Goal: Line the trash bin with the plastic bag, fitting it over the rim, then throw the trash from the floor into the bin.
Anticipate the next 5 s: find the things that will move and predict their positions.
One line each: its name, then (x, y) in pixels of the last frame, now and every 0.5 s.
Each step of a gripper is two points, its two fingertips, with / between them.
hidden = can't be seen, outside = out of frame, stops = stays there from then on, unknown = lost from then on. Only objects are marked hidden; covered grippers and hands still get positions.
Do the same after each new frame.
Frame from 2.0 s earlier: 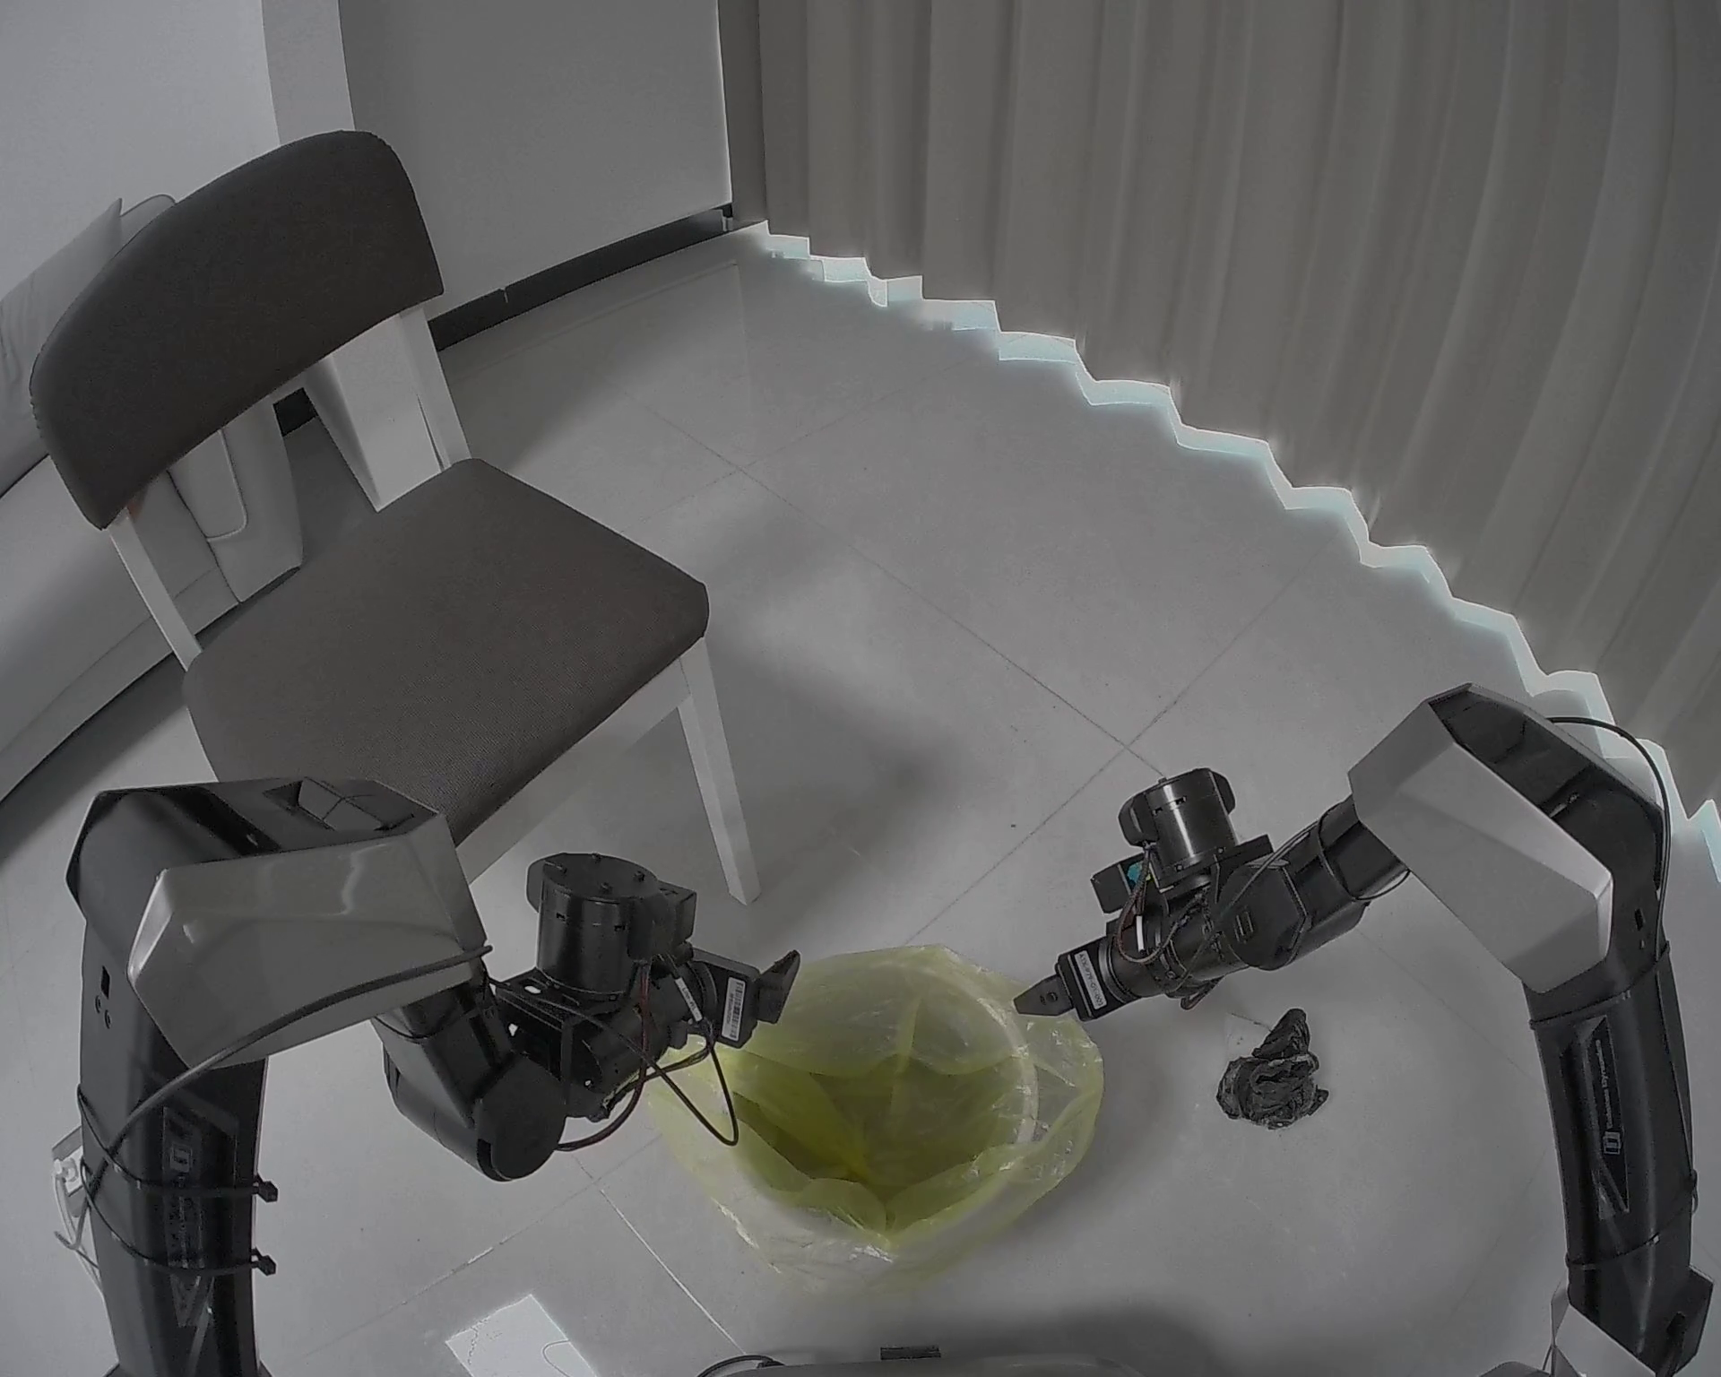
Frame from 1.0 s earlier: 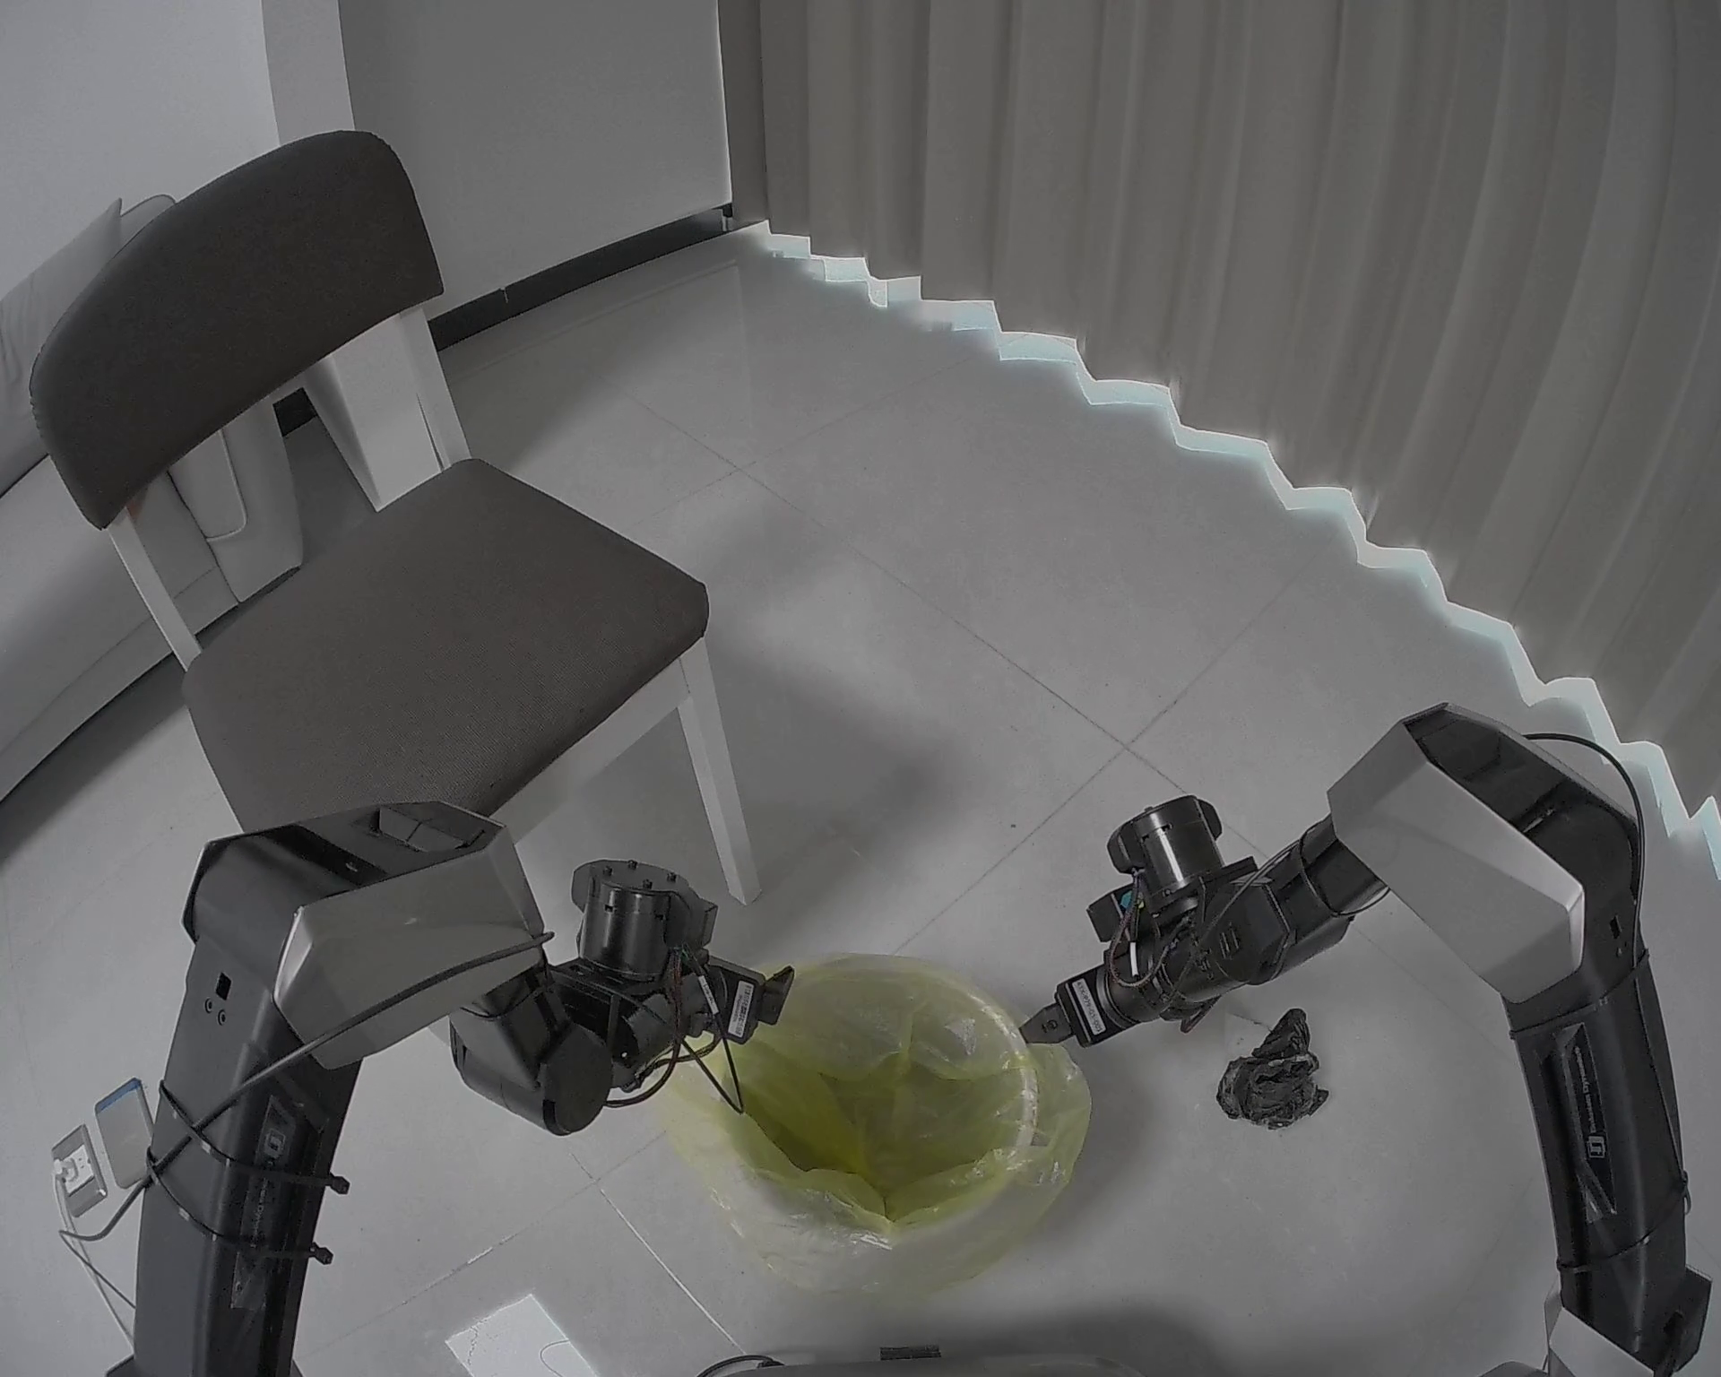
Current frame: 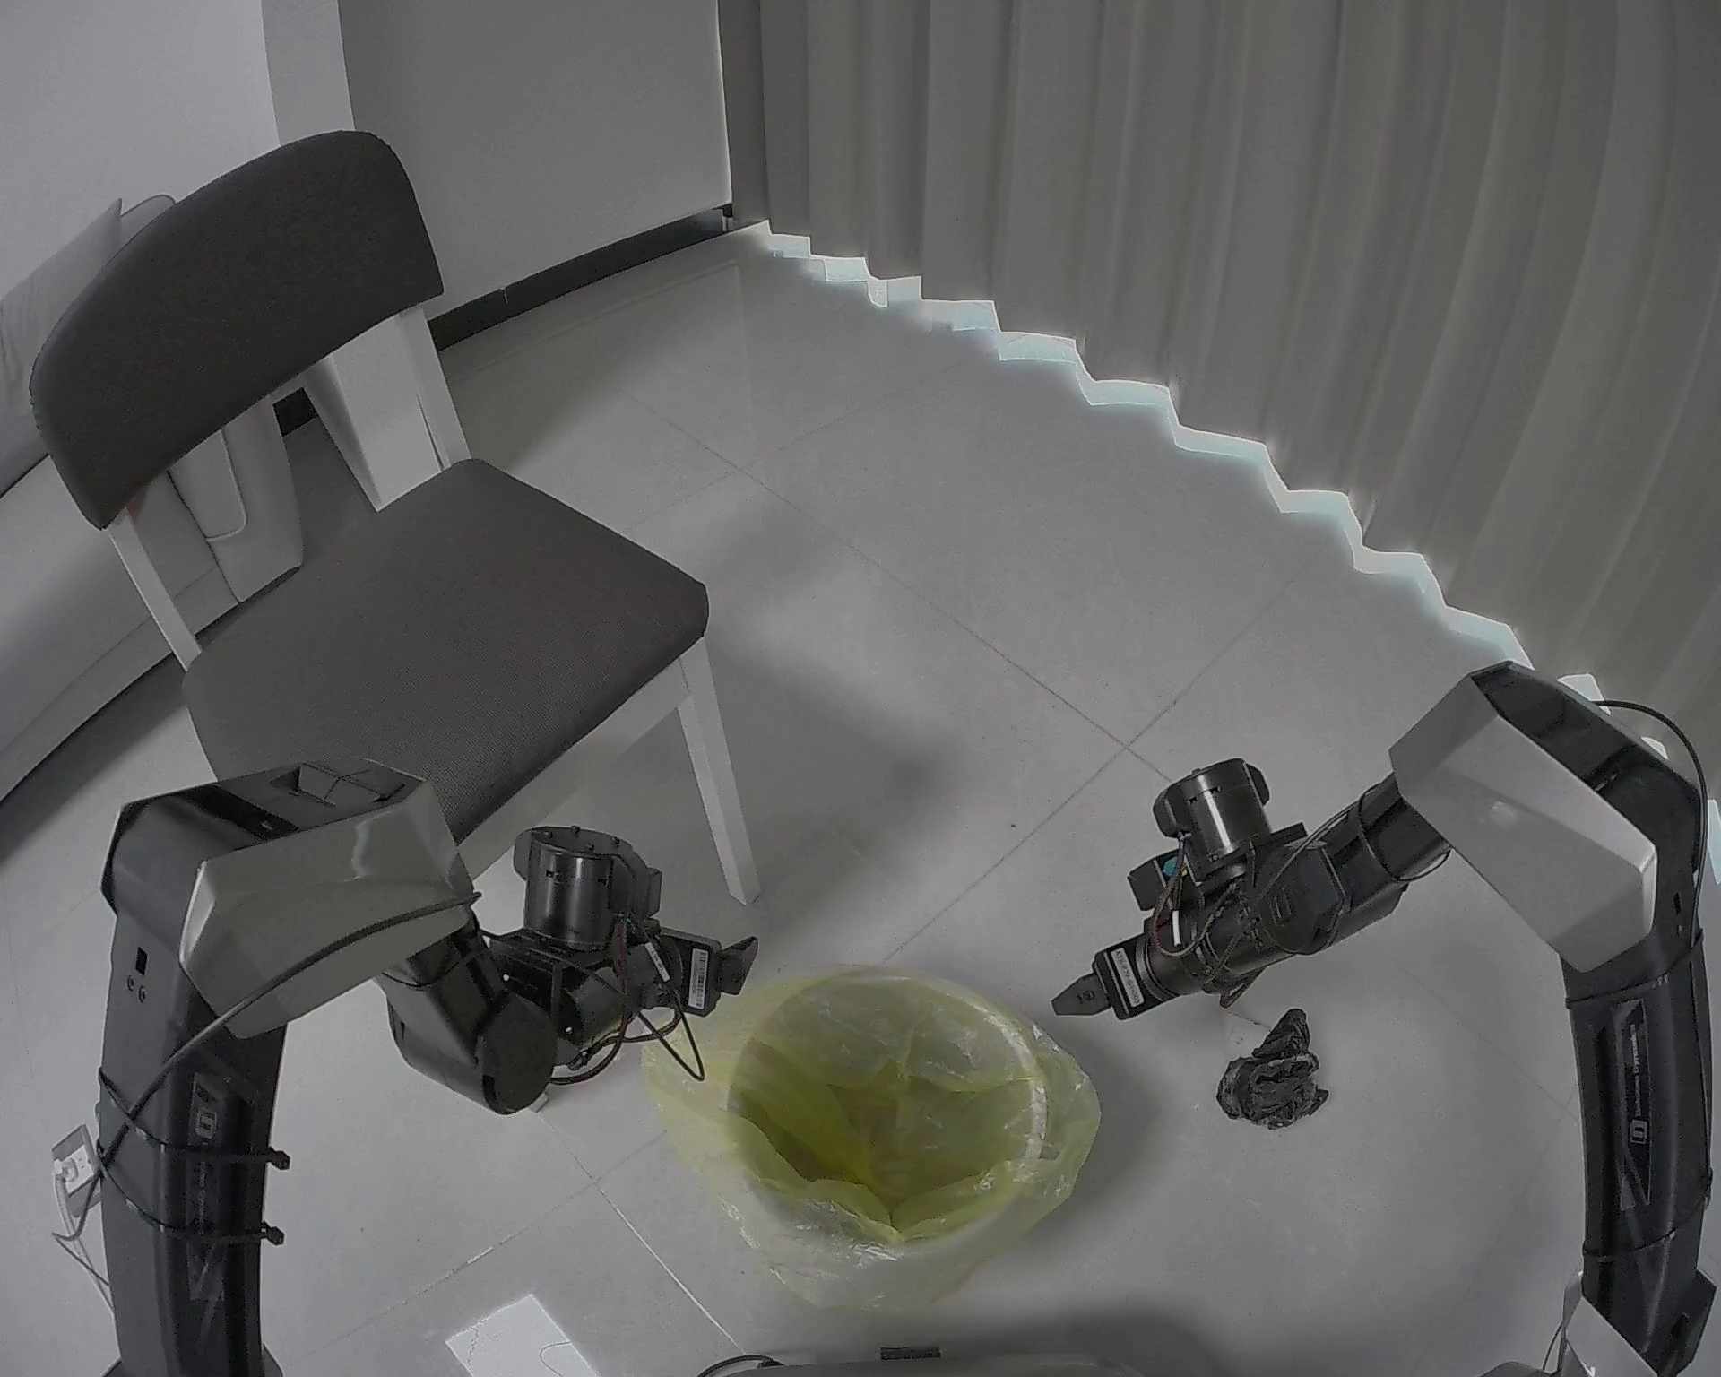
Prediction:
yellow plastic bag: (879, 1135) (879, 1133) (878, 1132) (877, 1132) (877, 1132) (890, 1119) stops
robot's left gripper: (637, 924)/(751, 954) (636, 982)/(757, 1026) (652, 1067)/(771, 1123) (598, 1078)/(712, 1133) (587, 1098)/(694, 1159) (627, 1032)/(729, 1091) (654, 966)/(753, 1023) (631, 989)/(740, 1046) (705, 1078)/(817, 1152) (638, 1079)/(729, 1173) (642, 1071)/(730, 1160)
robot's right gripper: (1061, 1005)/(1156, 967) (990, 1063)/(1090, 1005) (952, 1140)/(1052, 1067) (939, 1169)/(1037, 1091) (930, 1160)/(1028, 1082) (943, 1141)/(1043, 1064) (970, 1112)/(1073, 1038) (1000, 1101)/(1104, 1031) (1011, 1112)/(1112, 1042) (1026, 1116)/(1126, 1046) (1029, 1113)/(1129, 1044)

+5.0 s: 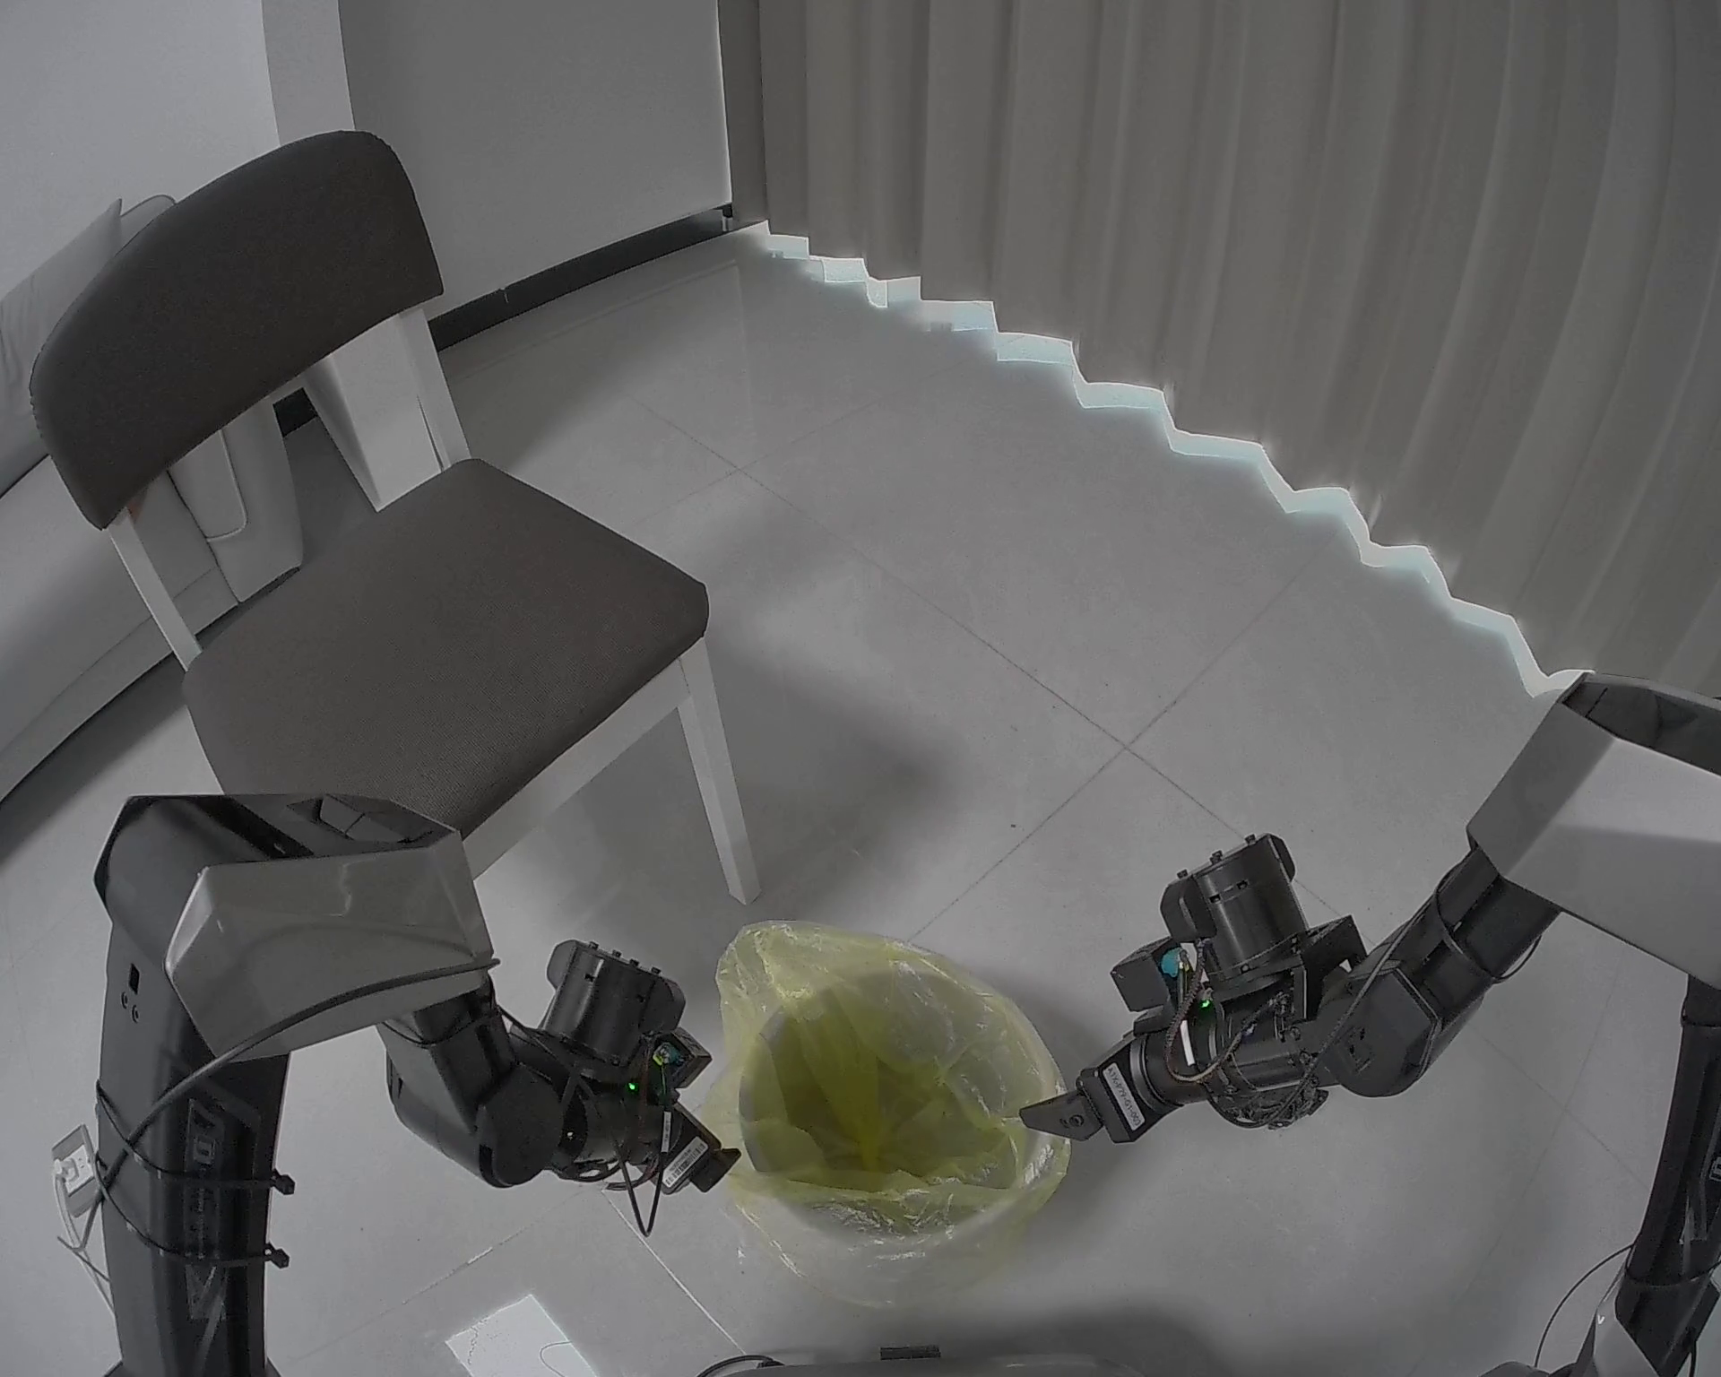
yellow plastic bag: (887, 1111) (930, 1061) (956, 1028) (957, 1030) (955, 1035) (948, 1044) (956, 1047) (960, 1049) (964, 1051) (971, 1043) (975, 1039)
white trash bin: (895, 1113) (938, 1067) (965, 1042) (963, 1043) (963, 1043) (963, 1043) (963, 1044) (965, 1045) (968, 1046) (979, 1038) (983, 1034)
robot's left gripper: (642, 1071)/(730, 1160) (705, 993)/(792, 1076) (700, 976)/(796, 1047) (674, 977)/(782, 1047) (659, 984)/(770, 1057) (700, 1008)/(808, 1084) (726, 1041)/(828, 1118) (732, 1047)/(830, 1123) (709, 1053)/(804, 1131) (736, 1022)/(828, 1095) (696, 1001)/(794, 1070)
robot's right gripper: (1029, 1113)/(1129, 1044) (1043, 1101)/(1143, 1034) (1048, 1090)/(1148, 1024) (947, 1060)/(1040, 981) (905, 1107)/(980, 1013) (840, 1179)/(907, 1074) (844, 1191)/(915, 1090) (905, 1083)/(993, 982) (1097, 900)/(1192, 838) (1238, 891)/(1326, 847) (1261, 932)/(1345, 890)

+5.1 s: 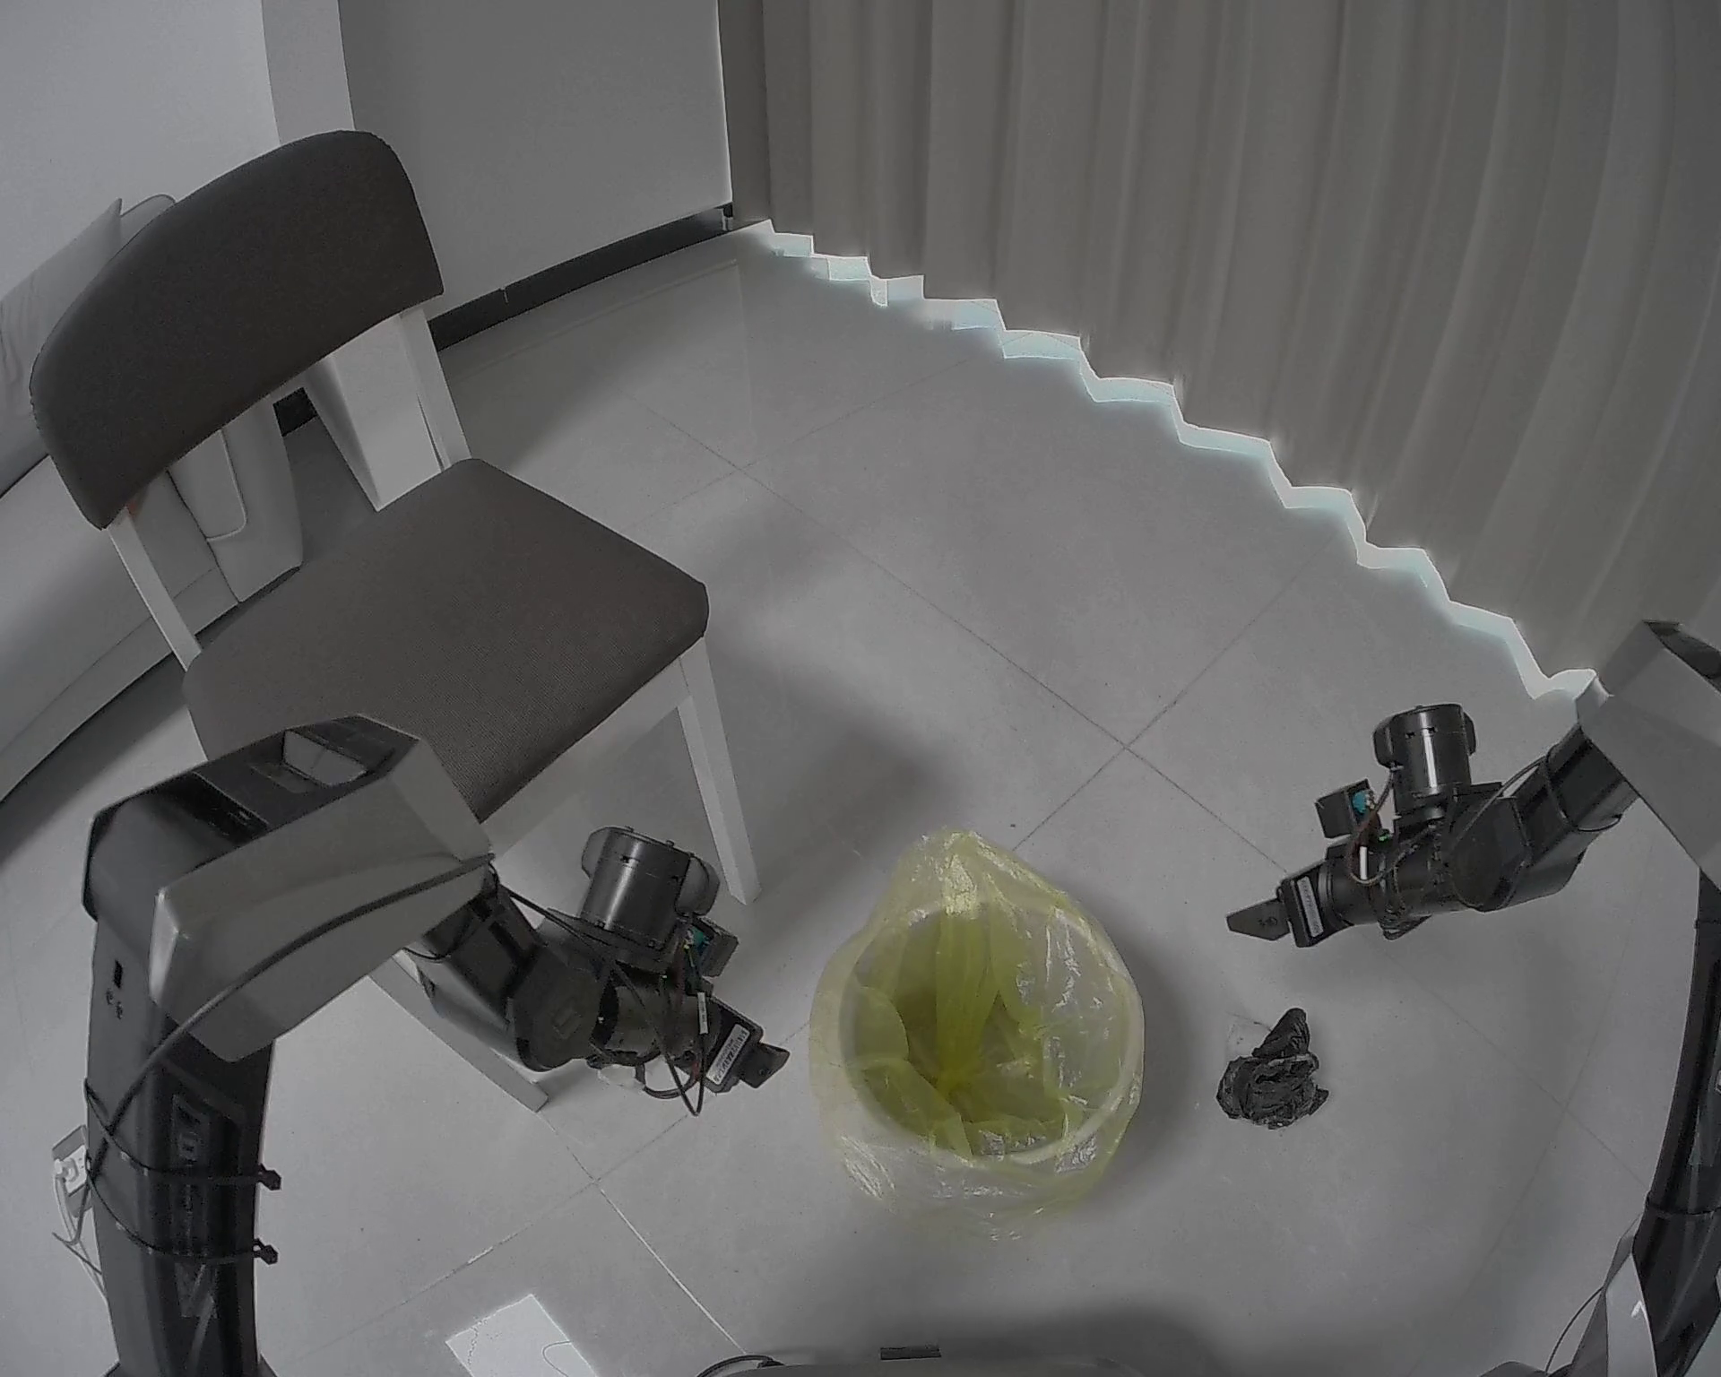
yellow plastic bag: (976, 1038) (976, 1038) (971, 992) (970, 971) (965, 931) stops
white trash bin: (984, 1033) (984, 1033) (979, 990) (977, 970) (971, 933) stops
crumpled black trash: (1272, 1073) (1272, 1073) (1266, 1036) (1262, 1019) (1253, 984) (1253, 984) (1253, 1006) (1260, 947) (1162, 834) (1014, 804) (963, 897)
crumpled white tissue: (1245, 1041) (1245, 1041) (1240, 1003) (1238, 987) (1229, 955) (1229, 955) (1238, 961) (1256, 891) (1162, 756) (1015, 707) (963, 810)
robot's left gripper: (680, 995)/(781, 1064) (666, 951)/(778, 1020) (665, 890)/(786, 944) (671, 888)/(792, 942) (684, 883)/(806, 929) (687, 890)/(808, 935) (675, 901)/(795, 945) (673, 897)/(793, 941) (658, 874)/(781, 917) (624, 840)/(756, 876) (598, 825)/(731, 855)
robot's right gripper: (1233, 921)/(1318, 880) (1165, 914)/(1250, 873) (1236, 958)/(1316, 915) (1247, 967)/(1326, 924) (1231, 907)/(1309, 868) (1212, 938)/(1288, 903) (1218, 1026)/(1289, 993) (1260, 976)/(1264, 974) (1237, 793)/(1241, 791) (1030, 800)/(1036, 795) (959, 902)/(964, 898)

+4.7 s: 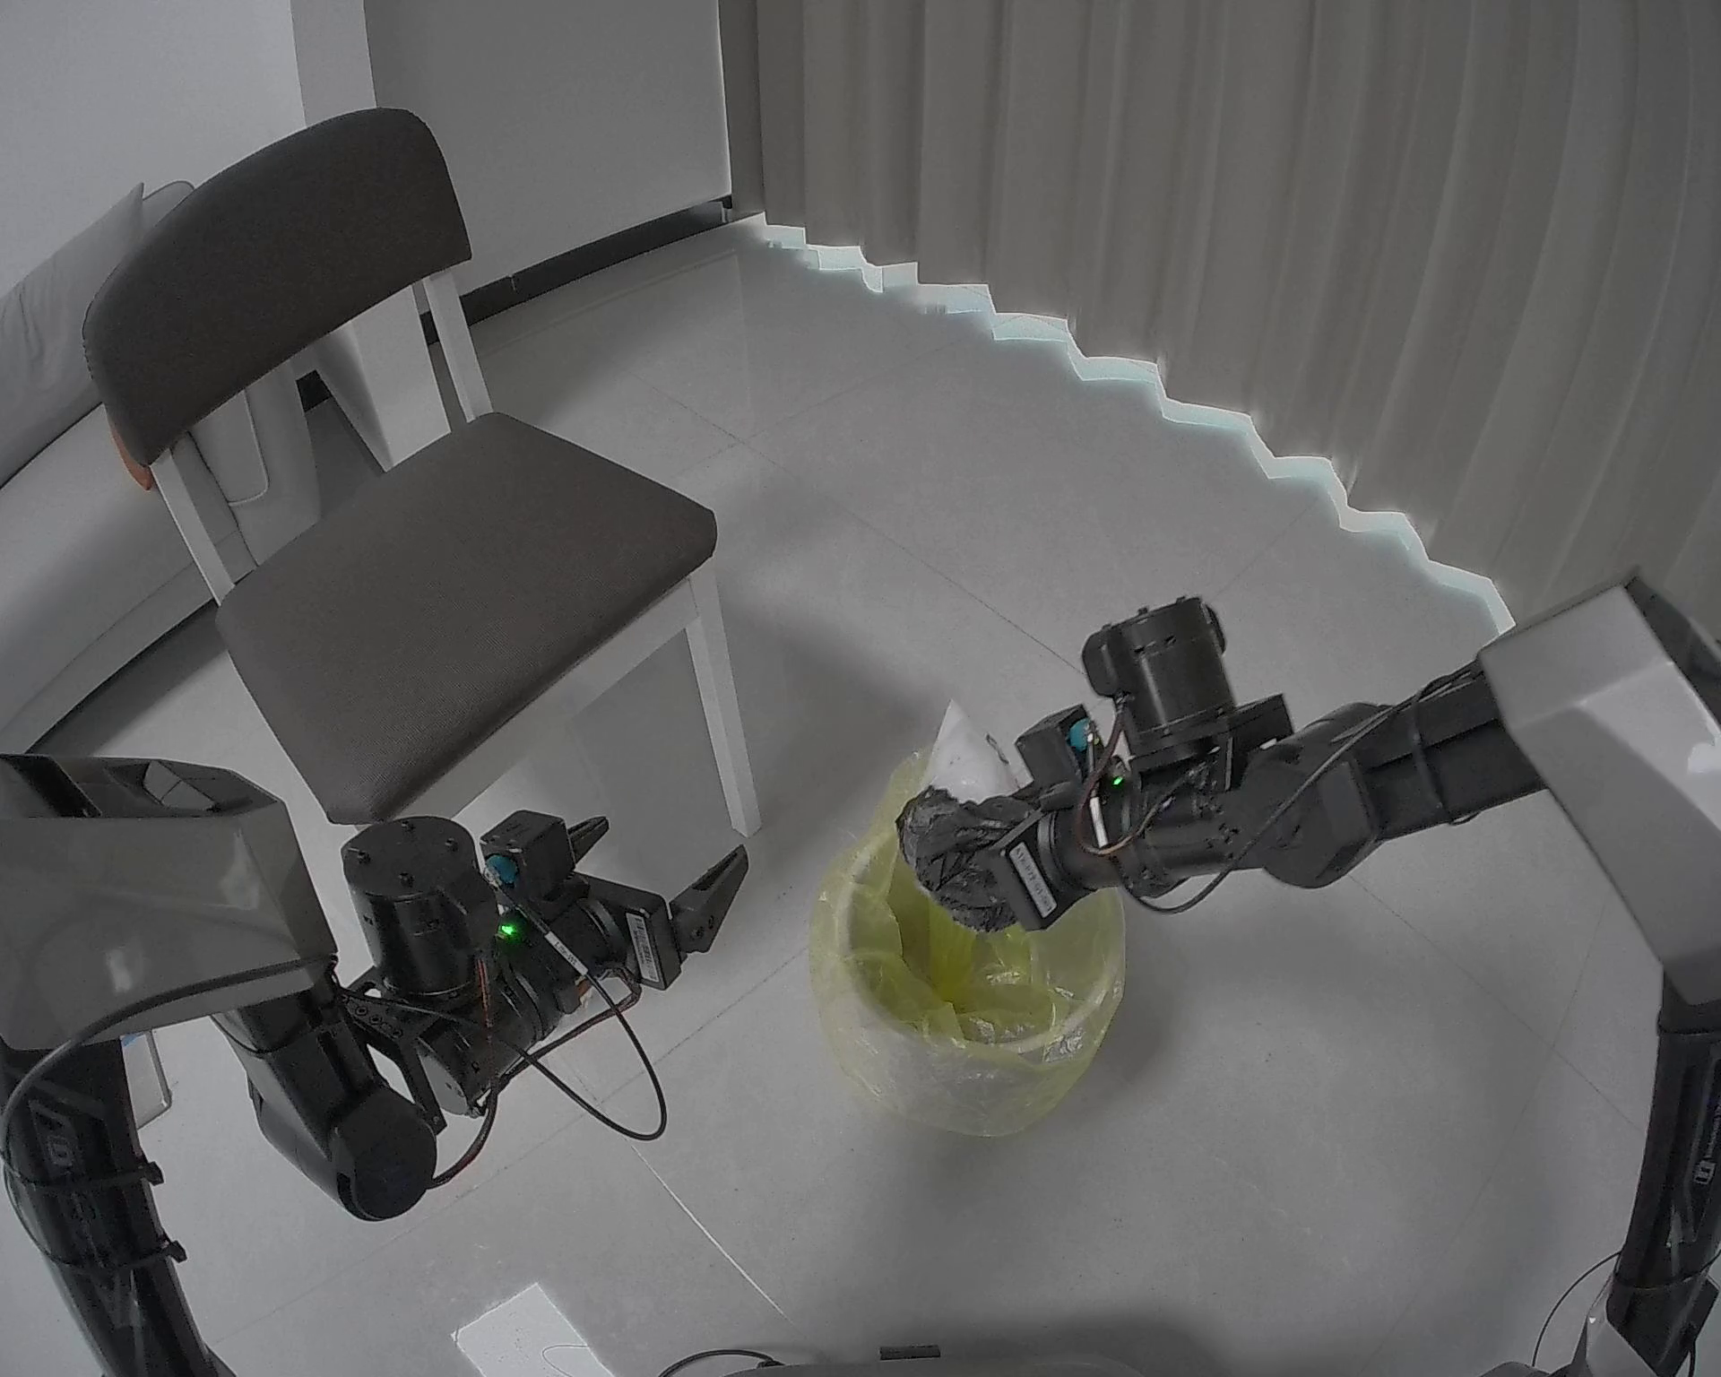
yellow plastic bag: (968, 944) (968, 944) (967, 944) (966, 944) (965, 944) (965, 944) (969, 968) (974, 1017) (976, 1038) stops
white trash bin: (973, 947) (973, 947) (973, 947) (973, 947) (973, 947) (973, 947) (977, 969) (982, 1015) (984, 1036) stops
crumpled black trash: (968, 855) (960, 925) (945, 956) (931, 986) (928, 992) (928, 992) (931, 1021) (938, 1075) (941, 1097) stops
crumpled white tissue: (971, 758) (957, 845) (967, 920) (977, 996) (979, 1011) (979, 1011) (984, 1035) (992, 1082) (995, 1103) stops
robot's left gripper: (610, 834)/(743, 868) (597, 823)/(731, 853) (601, 820)/(735, 851) (607, 814)/(742, 849) (650, 831)/(786, 871) (615, 894)/(752, 962) (609, 863)/(743, 926) (629, 860)/(762, 913) (603, 868)/(735, 920) (575, 867)/(706, 915) (561, 874)/(689, 917)
robot's right gripper: (984, 858)/(990, 854) (976, 923)/(981, 919) (990, 956)/(995, 952) (950, 980)/(1040, 918) (971, 949)/(1069, 892) (1003, 904)/(1108, 849) (1044, 852)/(1149, 804) (1009, 819)/(1111, 779) (974, 909)/(1067, 869) (977, 951)/(1068, 913) (981, 858)/(1077, 823)

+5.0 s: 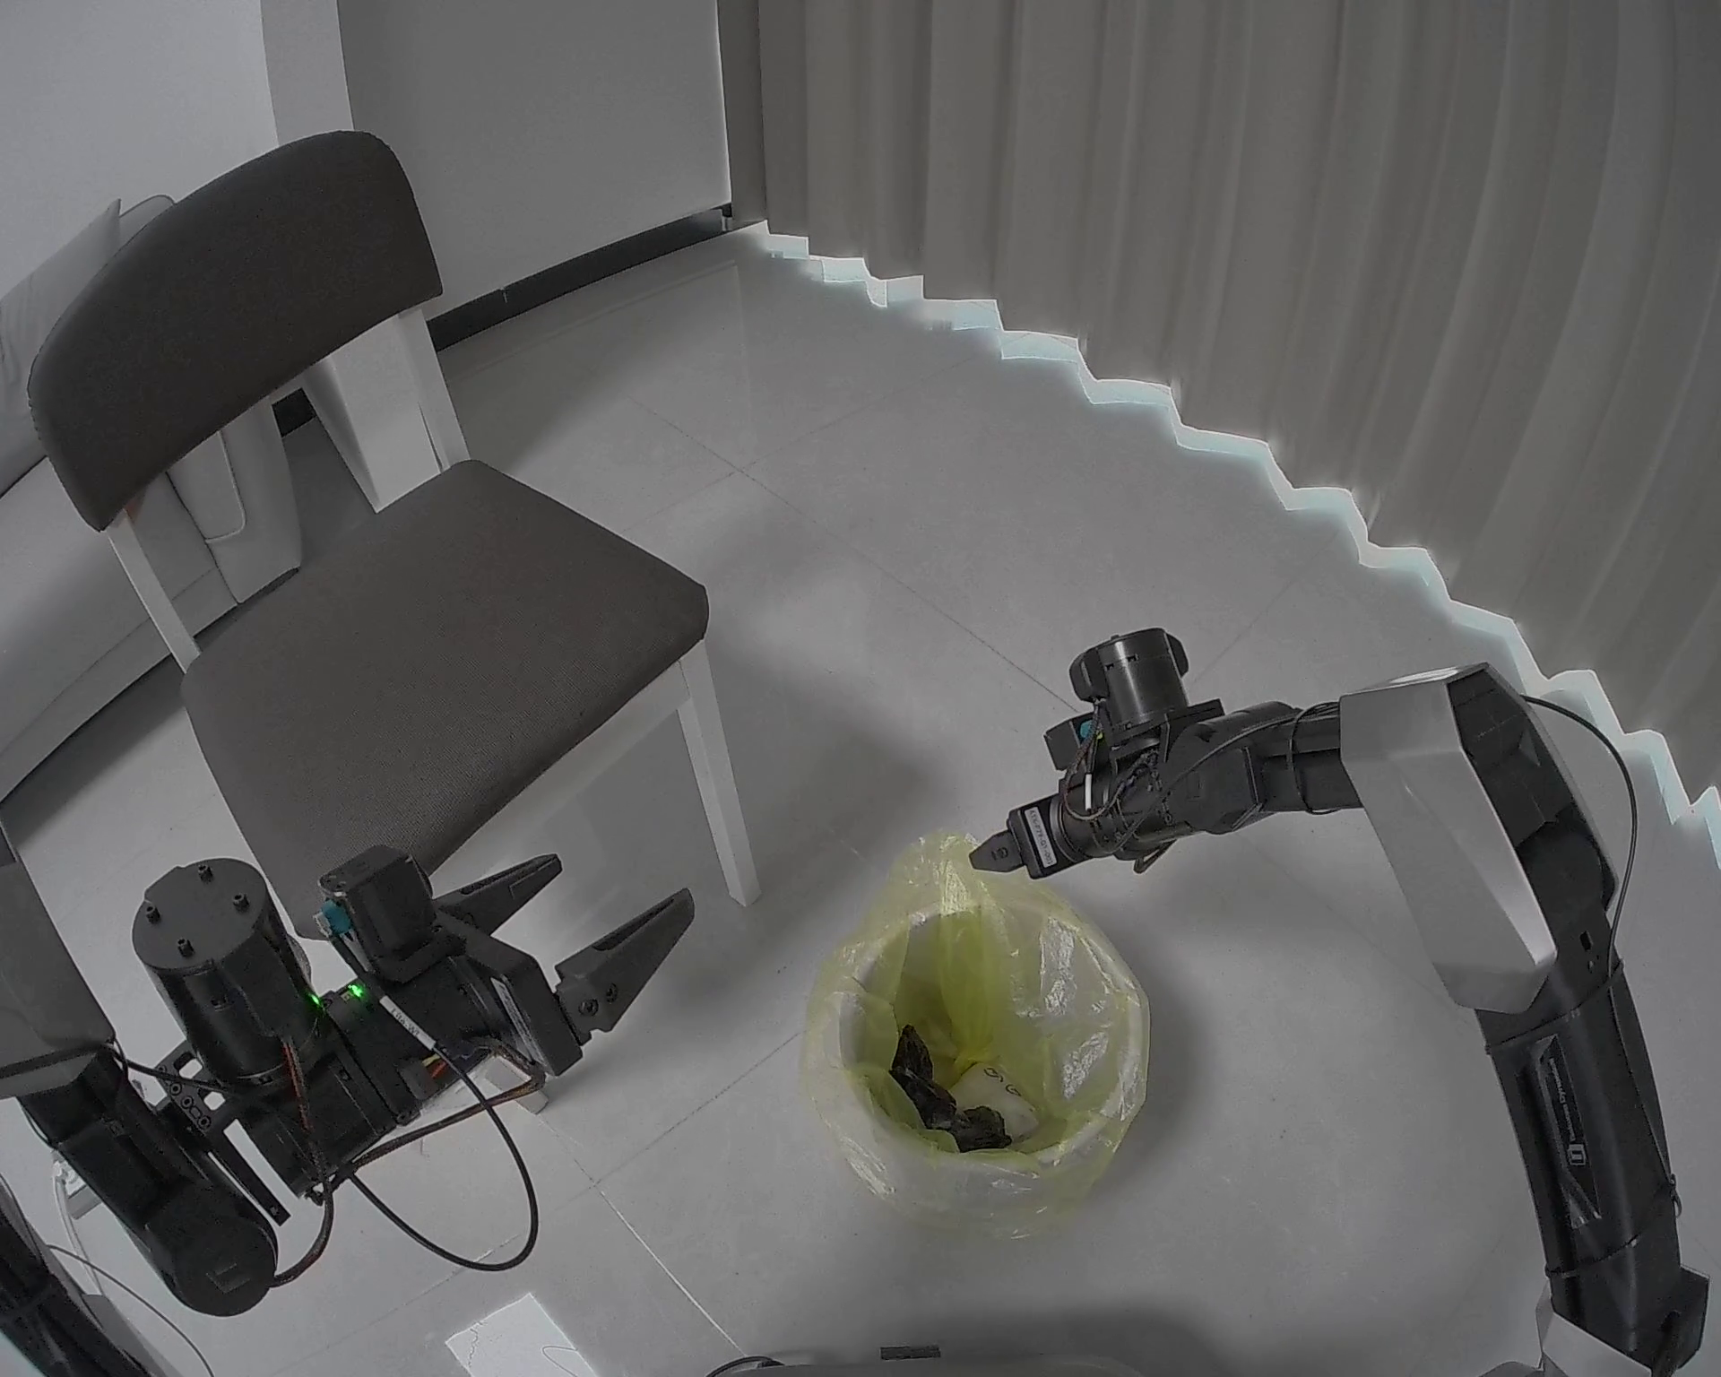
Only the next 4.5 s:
yellow plastic bag: (976, 1038) (980, 1080) (982, 1105) (983, 1119) (983, 1120) (977, 1070) (972, 1021) (971, 996) stops
white trash bin: (984, 1036) (990, 1080) (994, 1103) (996, 1113) (996, 1112) (988, 1062) (983, 1013) (981, 990) stops
crumpled black trash: (941, 1097) (943, 1141) (944, 1165) (946, 1175) (946, 1173) (942, 1119) (937, 1065) (936, 1041) stops
crumpled white tissue: (995, 1103) (997, 1141) (998, 1162) (1000, 1171) (1000, 1169) (996, 1125) (993, 1077) (992, 1057) stops
robot's left gripper: (561, 874)/(689, 917) (568, 868)/(697, 911) (564, 876)/(693, 920) (563, 880)/(691, 925) (575, 906)/(706, 960) (580, 960)/(711, 1026) (460, 850)/(593, 884) (296, 872)/(425, 906) (110, 1017)/(217, 1087) (82, 1147)/(200, 1200)
robot's right gripper: (981, 858)/(1077, 823) (979, 859)/(1076, 823) (971, 926)/(1064, 888) (1006, 968)/(1095, 934) (1017, 877)/(1112, 848) (1108, 786)/(1216, 757) (1346, 762)/(1467, 730) (1622, 889)/(1718, 854) (1661, 1085)/outside (1653, 1122)/outside

